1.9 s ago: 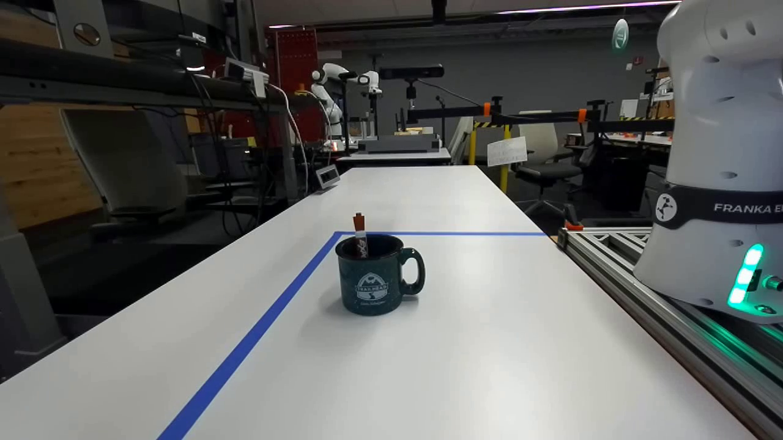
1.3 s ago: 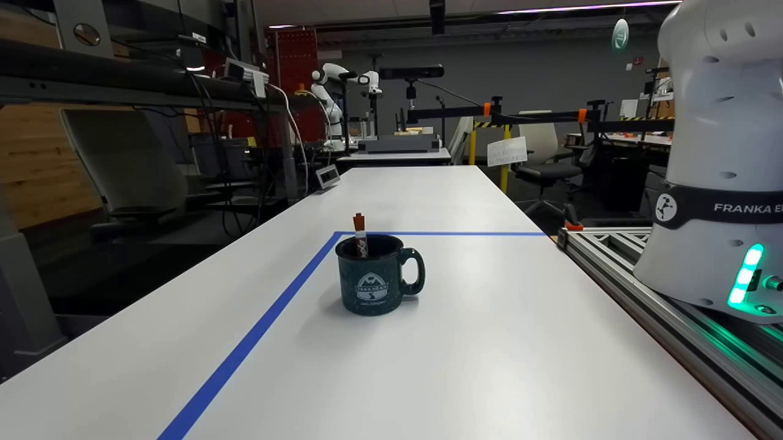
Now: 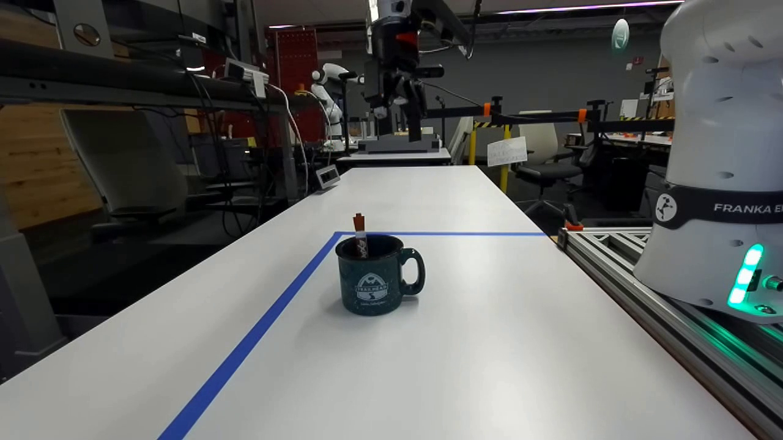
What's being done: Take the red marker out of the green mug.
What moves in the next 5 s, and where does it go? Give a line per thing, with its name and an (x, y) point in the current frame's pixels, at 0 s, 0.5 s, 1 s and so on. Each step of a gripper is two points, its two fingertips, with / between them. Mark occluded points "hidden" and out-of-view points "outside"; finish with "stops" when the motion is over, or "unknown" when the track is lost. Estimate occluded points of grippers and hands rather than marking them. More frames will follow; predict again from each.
red-capped marker: (363, 254) (363, 254) (363, 254) (363, 254) (363, 254) (363, 254) (363, 254) (363, 254) (361, 254) (356, 248) (351, 242)
gripper: (415, 142)/(389, 136) (408, 163)/(378, 162) (407, 167)/(376, 165) (395, 180)/(360, 178) (384, 205)/(345, 204) (376, 217)/(335, 218) (370, 219)/(328, 220) (371, 220)/(330, 221) (364, 225)/(339, 226) (358, 227)/(348, 227) (357, 218)/(347, 219)

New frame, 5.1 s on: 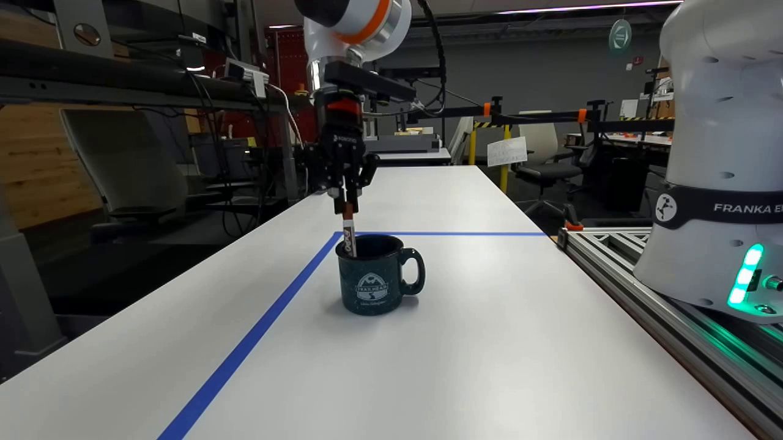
red-capped marker: (350, 241) (341, 201) (362, 176) (420, 179) (440, 211) (437, 243) (423, 266) (405, 271) stops
gripper: (354, 213)/(344, 214) (344, 176)/(335, 175) (361, 152)/(352, 150) (419, 154)/(411, 155) (437, 189)/(432, 190) (425, 231)/(420, 234) (403, 255)/(399, 258) (382, 258)/(373, 264) (366, 221)/(342, 231) (346, 185)/(319, 191) (340, 188)/(315, 196)

